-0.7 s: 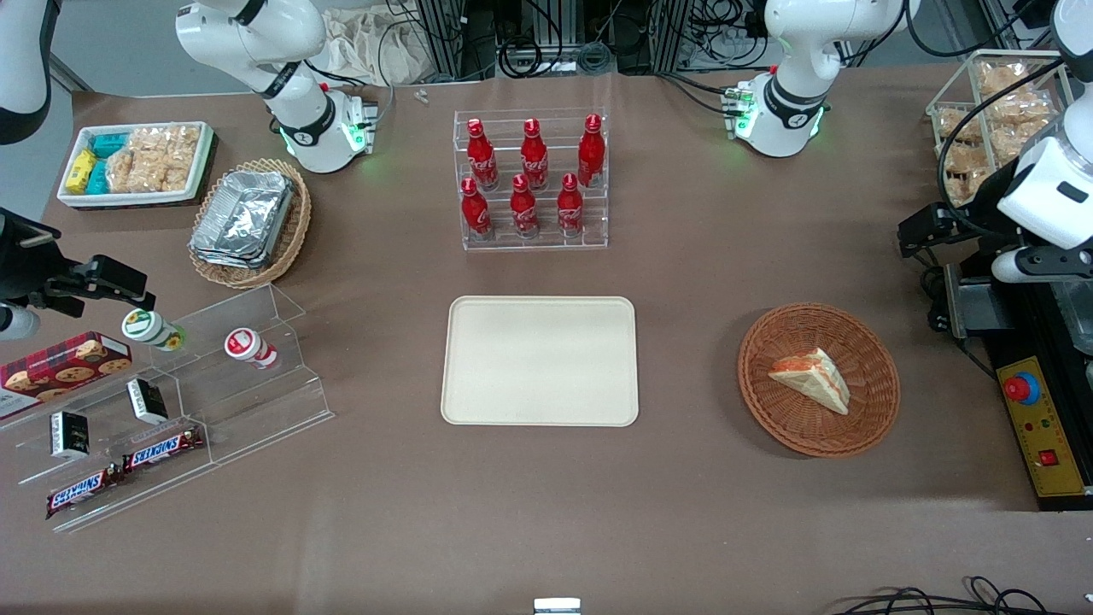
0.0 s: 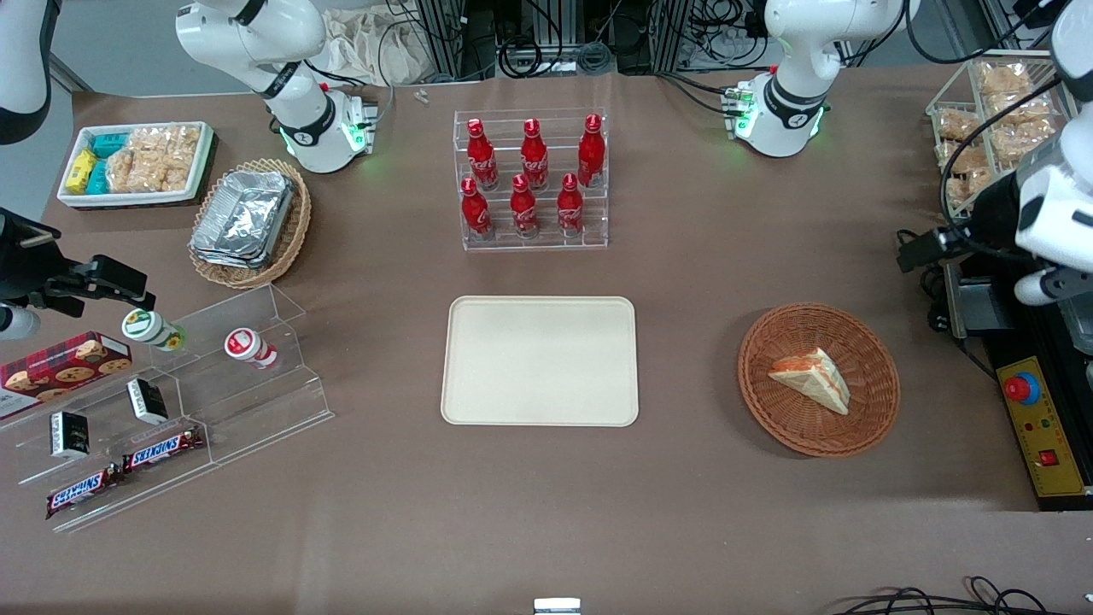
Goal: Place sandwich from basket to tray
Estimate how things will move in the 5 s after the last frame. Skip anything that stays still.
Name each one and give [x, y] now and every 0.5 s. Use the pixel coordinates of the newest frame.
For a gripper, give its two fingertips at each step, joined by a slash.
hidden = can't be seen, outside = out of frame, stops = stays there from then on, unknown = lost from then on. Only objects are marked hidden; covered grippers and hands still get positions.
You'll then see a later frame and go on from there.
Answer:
triangular sandwich: [813, 378] [813, 378] [813, 378] [814, 383] [798, 363] [701, 336] [628, 348] [615, 355] stops
right gripper: [902, 268]/[898, 251] [862, 319]/[866, 299] [823, 369]/[833, 346] [810, 392]/[821, 370] [794, 364]/[805, 344] [692, 334]/[710, 327] [615, 350]/[639, 351] [600, 362]/[630, 367] [671, 326]/[693, 323] [776, 269]/[784, 253] [845, 231]/[844, 207]

